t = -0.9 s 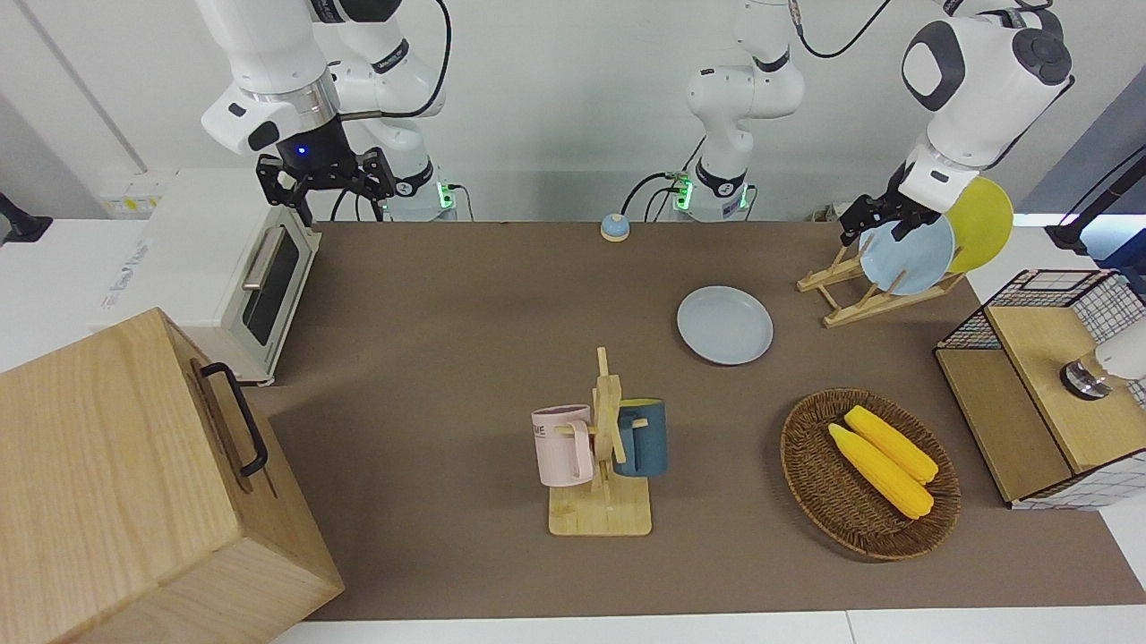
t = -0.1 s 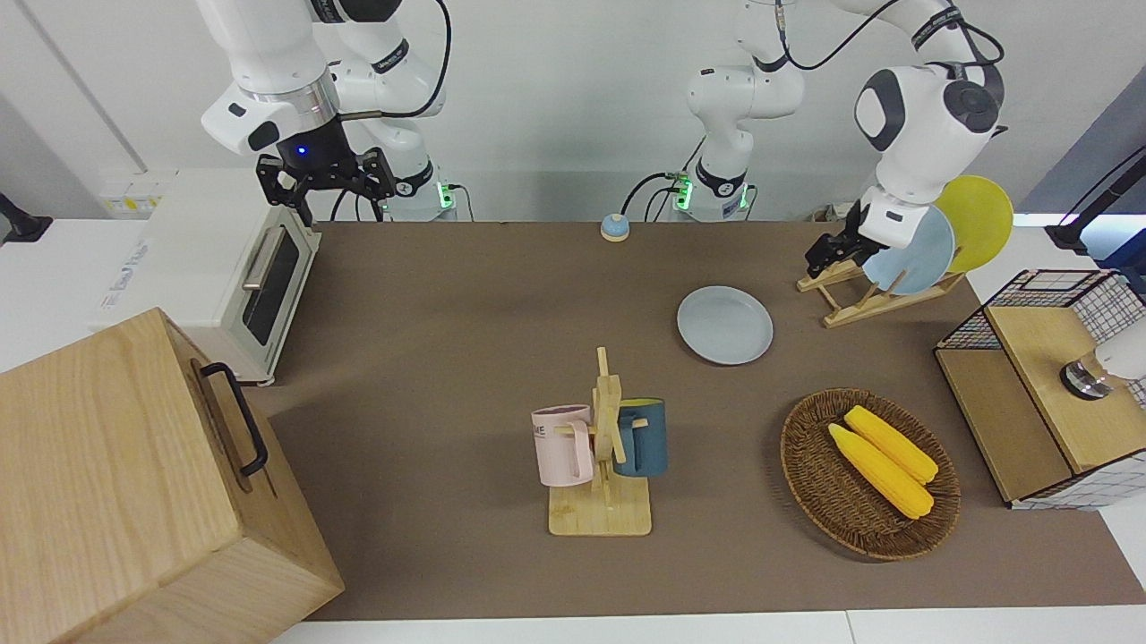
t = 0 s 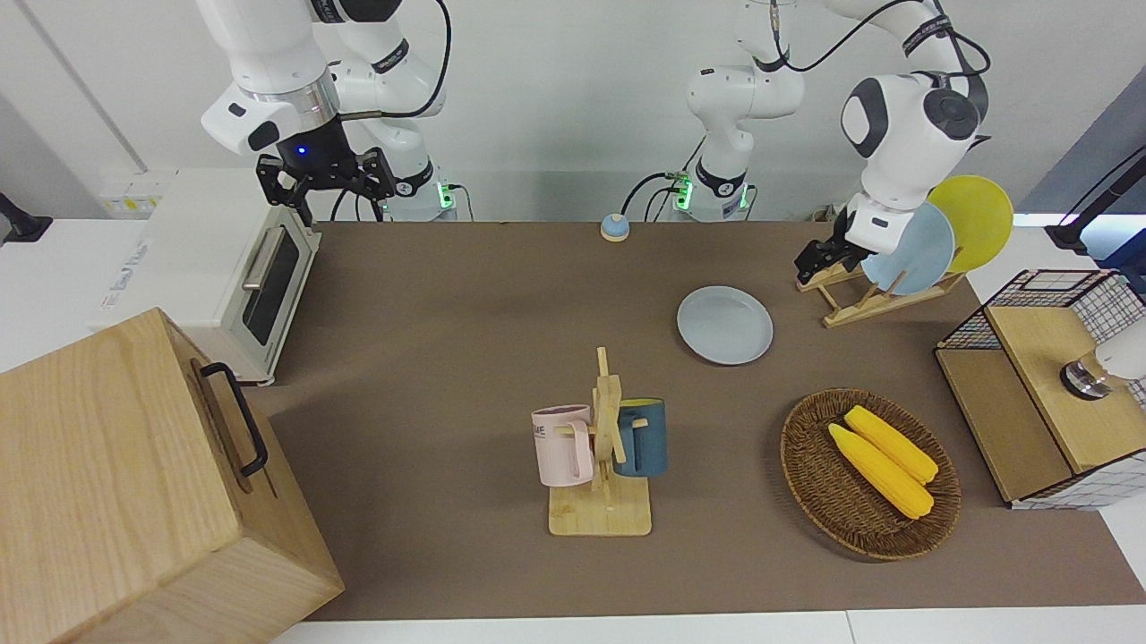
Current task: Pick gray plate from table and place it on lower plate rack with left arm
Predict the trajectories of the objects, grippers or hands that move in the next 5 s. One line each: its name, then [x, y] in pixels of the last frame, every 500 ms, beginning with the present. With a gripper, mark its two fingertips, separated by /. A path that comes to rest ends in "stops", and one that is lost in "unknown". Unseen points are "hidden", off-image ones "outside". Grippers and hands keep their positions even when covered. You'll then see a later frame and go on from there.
gray plate: [725, 326] [725, 326] [725, 325] [727, 325] [729, 324] [734, 324] [781, 296] [825, 271] [857, 260] [863, 264] [856, 270]
robot's left gripper: [805, 278]/[847, 266] [775, 296]/[813, 285] [749, 298]/[784, 287] [747, 313]/[772, 302] [761, 310]/[761, 309] [764, 308]/[764, 308] [814, 283]/[815, 282] [870, 241]/[871, 241] [902, 222]/[903, 222] [899, 230]/[899, 229] [889, 238]/[892, 236]

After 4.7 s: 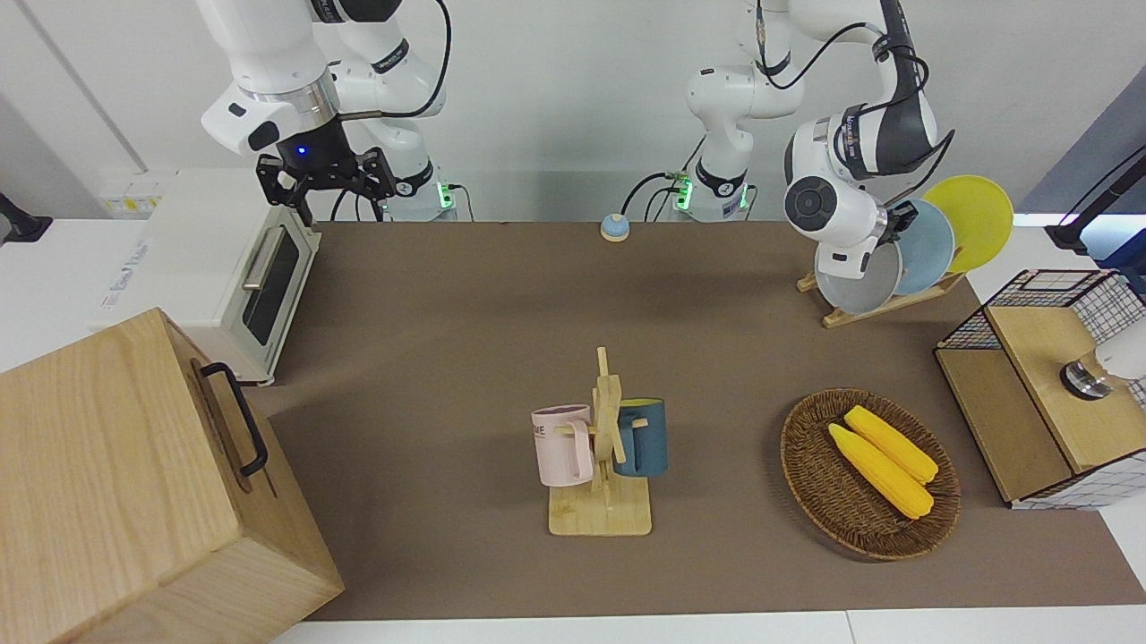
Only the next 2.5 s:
robot's left gripper: [893, 236]/[893, 235] [873, 245]/[893, 232] [832, 256]/[874, 226] [850, 238]/[896, 220] [850, 219]/[900, 213] [848, 218]/[898, 212]

